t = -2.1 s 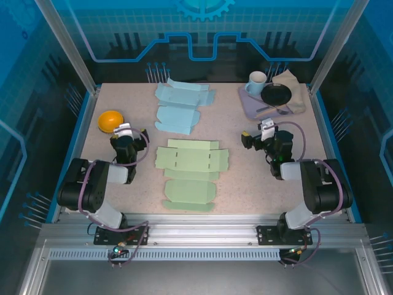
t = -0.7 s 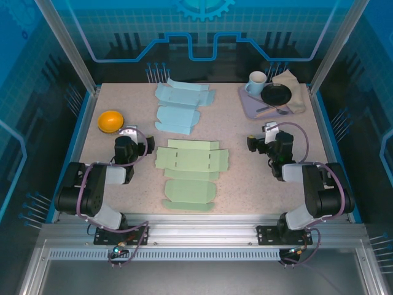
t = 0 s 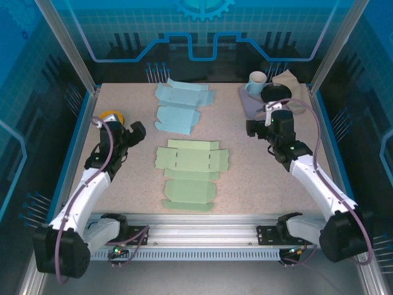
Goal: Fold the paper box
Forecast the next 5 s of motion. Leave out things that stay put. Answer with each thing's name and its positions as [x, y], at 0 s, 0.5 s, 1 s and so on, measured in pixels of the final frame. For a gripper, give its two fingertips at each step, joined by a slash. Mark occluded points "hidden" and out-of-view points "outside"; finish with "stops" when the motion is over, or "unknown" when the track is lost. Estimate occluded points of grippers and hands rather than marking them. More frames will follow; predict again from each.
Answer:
green paper box blank: [191, 173] [191, 173] [191, 173] [191, 174] [190, 177] [190, 178] [190, 179] [200, 172] [217, 166] stops
robot's left gripper: [119, 137]/[138, 126] [122, 160]/[142, 152] [119, 163]/[140, 157] [121, 164]/[141, 158] [121, 164]/[142, 158] [121, 164]/[142, 158] [121, 164]/[142, 158] [122, 164]/[142, 158] [147, 126]/[166, 131] [180, 129]/[187, 151] [190, 133]/[193, 156]
robot's right gripper: [252, 121]/[276, 119] [215, 136]/[225, 121] [205, 139]/[209, 129] [200, 150]/[203, 143] [201, 154]/[202, 149] [202, 157]/[203, 152] [203, 156]/[203, 154] [211, 143]/[211, 143] [233, 139]/[233, 139] [230, 139]/[230, 139] [229, 141]/[229, 141]

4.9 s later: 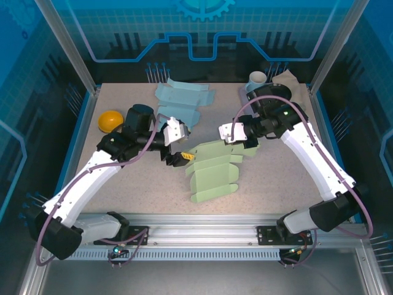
green paper box blank: [215, 167] [217, 170] [217, 170] [217, 170] [218, 171] [218, 171] [217, 172] [215, 170] [212, 158] [209, 149] [208, 154]
robot's left gripper: [190, 134]/[194, 156] [188, 132]/[192, 155] [184, 127]/[189, 149] [183, 126]/[189, 147] [181, 125]/[187, 146] [200, 137]/[201, 158] [208, 145]/[209, 152] [208, 147]/[208, 147] [175, 137]/[181, 146] [163, 160]/[171, 161] [171, 151]/[177, 152]
robot's right gripper: [229, 140]/[229, 140] [229, 142]/[229, 142] [229, 142]/[229, 142] [229, 142]/[229, 142] [229, 142]/[229, 142] [229, 143]/[229, 143] [228, 144]/[228, 144] [229, 145]/[229, 145] [230, 131]/[230, 131] [227, 125]/[227, 125] [224, 129]/[224, 129]

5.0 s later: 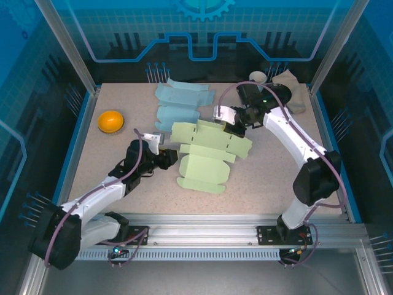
green paper box blank: [208, 154] [210, 160] [211, 162] [210, 163] [210, 165] [212, 167] [214, 168] [214, 165] [212, 158] [211, 163] [211, 163]
robot's left gripper: [171, 151]/[177, 152] [175, 152]/[181, 152] [182, 159]/[188, 160] [186, 162]/[193, 163] [196, 158]/[202, 159] [199, 164]/[205, 165] [185, 145]/[191, 147] [162, 152]/[168, 154] [157, 145]/[163, 145] [161, 147]/[167, 147] [170, 150]/[175, 150]
robot's right gripper: [225, 129]/[225, 129] [223, 135]/[223, 135] [224, 138]/[224, 138] [223, 139]/[223, 139] [223, 141]/[223, 141] [225, 144]/[225, 144] [226, 142]/[226, 142] [221, 139]/[221, 139] [217, 136]/[217, 136] [215, 143]/[215, 143] [215, 143]/[215, 143]

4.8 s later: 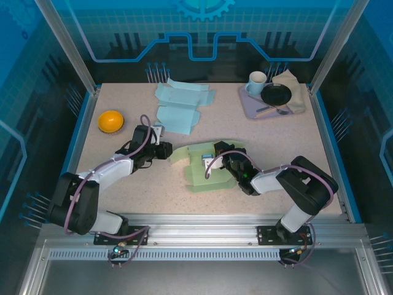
green paper box blank: [211, 163] [213, 162] [213, 161] [213, 161] [213, 162] [215, 162] [218, 164] [217, 169] [214, 171] stops
robot's left gripper: [166, 148]/[171, 148] [176, 152]/[182, 153] [180, 151]/[186, 153] [164, 156]/[173, 157] [174, 161]/[184, 163] [180, 156]/[191, 162] [186, 153]/[196, 163] [191, 153]/[202, 165] [187, 156]/[200, 167] [162, 158]/[178, 162] [162, 171]/[177, 173]

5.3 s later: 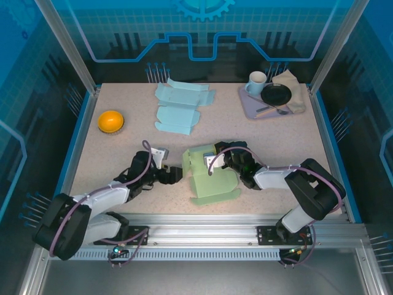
green paper box blank: [214, 171] [215, 171] [216, 171] [216, 170] [215, 169] [213, 166] [211, 163] [211, 160] [212, 157] [214, 152] [217, 147]
robot's left gripper: [167, 167]/[182, 171] [177, 164]/[191, 169] [182, 163]/[196, 168] [186, 161]/[200, 166] [189, 159]/[201, 163] [189, 157]/[200, 160] [190, 154]/[196, 155] [186, 150]/[192, 151] [188, 151]/[192, 152] [189, 151]/[192, 152] [174, 145]/[179, 146]
robot's right gripper: [215, 145]/[215, 145] [215, 145]/[215, 145] [215, 145]/[215, 145] [215, 145]/[215, 145] [216, 144]/[216, 144] [217, 143]/[217, 143] [217, 142]/[217, 142] [216, 140]/[216, 140] [216, 150]/[216, 143] [215, 129]/[220, 121] [219, 130]/[222, 123]

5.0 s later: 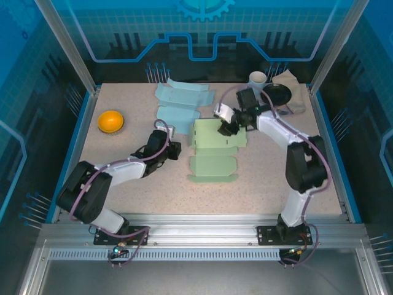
green paper box blank: [217, 147] [217, 150] [218, 152] [218, 154] [219, 166] [216, 164] [215, 164] [213, 164] stops
robot's left gripper: [174, 145]/[179, 145] [177, 144]/[182, 145] [178, 147]/[183, 147] [178, 144]/[183, 144] [179, 146]/[186, 148] [181, 154]/[188, 157] [179, 155]/[186, 158] [176, 156]/[184, 159] [180, 153]/[189, 156] [183, 154]/[192, 158] [187, 153]/[197, 158]
robot's right gripper: [219, 130]/[222, 122] [217, 119]/[218, 112] [218, 127]/[218, 121] [220, 129]/[220, 129] [222, 137]/[222, 137] [218, 138]/[218, 138] [219, 140]/[219, 140] [216, 142]/[216, 142] [216, 142]/[216, 142] [215, 144]/[215, 144] [214, 145]/[214, 145]

